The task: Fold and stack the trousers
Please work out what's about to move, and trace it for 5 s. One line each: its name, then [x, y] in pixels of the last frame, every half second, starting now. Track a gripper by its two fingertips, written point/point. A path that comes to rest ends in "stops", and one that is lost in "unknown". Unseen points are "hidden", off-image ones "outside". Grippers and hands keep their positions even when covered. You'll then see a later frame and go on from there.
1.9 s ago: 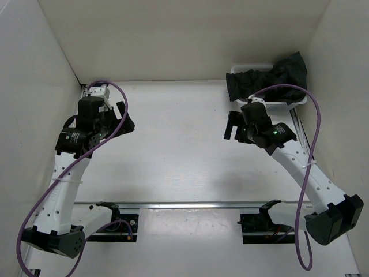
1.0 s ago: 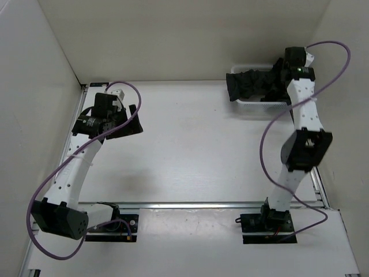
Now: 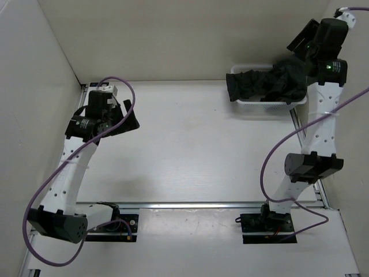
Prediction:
black trousers: [270, 83] [269, 83] [269, 83] [269, 83] [256, 80] [226, 103] [216, 127] [210, 140] [209, 139] [193, 120] [199, 113]
robot's left gripper: [119, 130]/[138, 124] [118, 127]/[137, 121] [120, 132]/[139, 126] [121, 133]/[140, 127] [118, 132]/[137, 125] [110, 123]/[130, 114] [143, 143]/[161, 138] [149, 167]/[167, 163] [160, 163]/[160, 163] [149, 122]/[149, 122] [144, 123]/[144, 123]
robot's right gripper: [293, 42]/[306, 52] [272, 78]/[287, 87] [276, 73]/[290, 82] [283, 83]/[284, 83] [273, 44]/[274, 44] [205, 116]/[219, 113] [238, 135]/[258, 141] [242, 122]/[257, 131] [247, 120]/[247, 120] [244, 105]/[259, 114] [238, 113]/[241, 117]

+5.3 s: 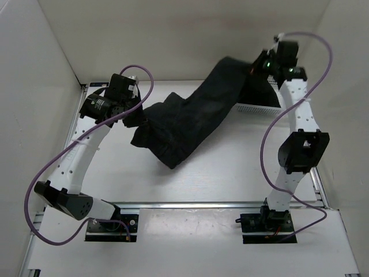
black trousers: [203, 108] [188, 116] [168, 130] [148, 143] [147, 144] [147, 144] [148, 140] [149, 134] [173, 151] [173, 151] [175, 149]
robot's left gripper: [147, 123]/[147, 123] [120, 100]/[120, 100] [120, 113]/[120, 113] [138, 122]/[138, 122] [140, 121]/[140, 121] [141, 121]/[141, 121] [139, 119]/[139, 119] [163, 109]/[163, 109] [153, 118]/[173, 111] [115, 174]/[128, 159] [119, 172]/[127, 158]
robot's right gripper: [244, 70]/[244, 70] [188, 79]/[189, 78] [225, 103]/[225, 103] [219, 96]/[219, 96] [227, 95]/[227, 95] [233, 99]/[233, 99] [207, 99]/[225, 101] [235, 123]/[255, 127] [247, 135]/[267, 141] [226, 171]/[242, 181] [226, 166]/[233, 176]

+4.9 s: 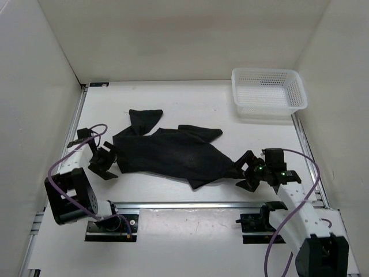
black trousers: [173, 151] [180, 140] [199, 129] [209, 130] [211, 134] [208, 134] [197, 138] [196, 155] [196, 155] [196, 155] [196, 149]
robot's left gripper: [118, 175]/[127, 159] [123, 157]/[123, 157] [90, 62]/[90, 62] [137, 143]/[151, 135] [144, 151]/[158, 145] [144, 131]/[144, 131] [122, 78]/[129, 73] [118, 133]/[121, 131] [117, 170]/[127, 161] [128, 169]/[140, 160] [128, 139]/[128, 139]
robot's right gripper: [226, 169]/[236, 183] [230, 149]/[230, 149] [250, 75]/[250, 75] [256, 140]/[256, 140] [262, 137]/[262, 137] [263, 138]/[263, 138] [268, 134]/[268, 134] [268, 149]/[268, 149] [266, 148]/[266, 148] stops

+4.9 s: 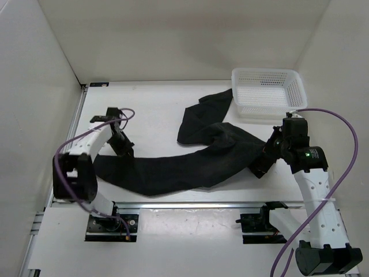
black trousers: [195, 154] [201, 143] [207, 143] [208, 143] [208, 143] [208, 143] [203, 143] [193, 147] [195, 155] stops
robot's left gripper: [133, 158]/[133, 158] [140, 96]/[144, 93] [131, 127]/[131, 127] [135, 137]/[149, 128] [136, 121]/[149, 110] [136, 126]/[145, 118] [123, 121]/[123, 121] [79, 105]/[80, 105] [104, 131]/[116, 126] [111, 174]/[123, 164] [118, 162]/[118, 162]
robot's right gripper: [264, 147]/[264, 147] [266, 146]/[266, 146] [269, 149]/[269, 149] [269, 148]/[269, 148] [269, 148]/[269, 148] [269, 147]/[269, 147] [272, 144]/[272, 144] [292, 150]/[292, 150] [281, 157]/[281, 157] [272, 151]/[273, 152] [286, 153]/[287, 154]

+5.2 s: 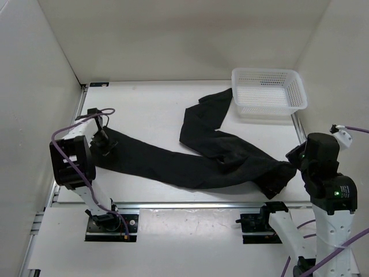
black trousers: [196, 157] [196, 157] [197, 161] [201, 162] [190, 157] [182, 155] [176, 155] [176, 155] [176, 155] [177, 153] [180, 153]
robot's left gripper: [116, 158]/[116, 158] [107, 136]/[107, 136] [139, 120]/[153, 116] [172, 131]/[188, 129] [182, 124]/[182, 124] [144, 124]/[158, 118] [136, 118]/[150, 113] [130, 119]/[144, 112] [142, 124]/[142, 124] [140, 119]/[140, 119] [129, 99]/[129, 99]
robot's right gripper: [294, 149]/[294, 149] [262, 139]/[268, 142] [253, 178]/[256, 180] [253, 145]/[268, 155] [234, 148]/[249, 155] [225, 156]/[238, 159] [228, 148]/[240, 150] [244, 141]/[254, 146] [248, 138]/[255, 145] [250, 142]/[250, 142] [259, 142]/[259, 142]

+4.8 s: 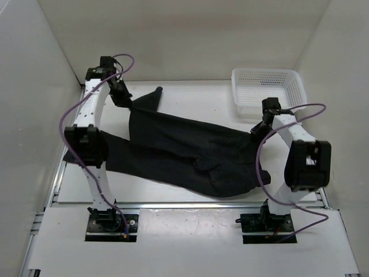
black trousers: [178, 151] [185, 159] [186, 160] [186, 160] [185, 156] [185, 150] [184, 156] stops
robot's left gripper: [132, 107]/[132, 107] [130, 87]/[144, 80] [101, 121]/[109, 116] [108, 131]/[121, 121] [116, 127]/[116, 127] [110, 83]/[110, 83] [106, 122]/[117, 112] [106, 108]/[109, 105] [111, 131]/[116, 127] [106, 113]/[107, 113] [101, 123]/[113, 113]
robot's right gripper: [254, 141]/[254, 141] [269, 146]/[269, 146] [273, 149]/[273, 149] [272, 149]/[272, 149] [271, 149]/[271, 149] [270, 148]/[270, 148] [273, 150]/[273, 150] [277, 151]/[277, 151] stops

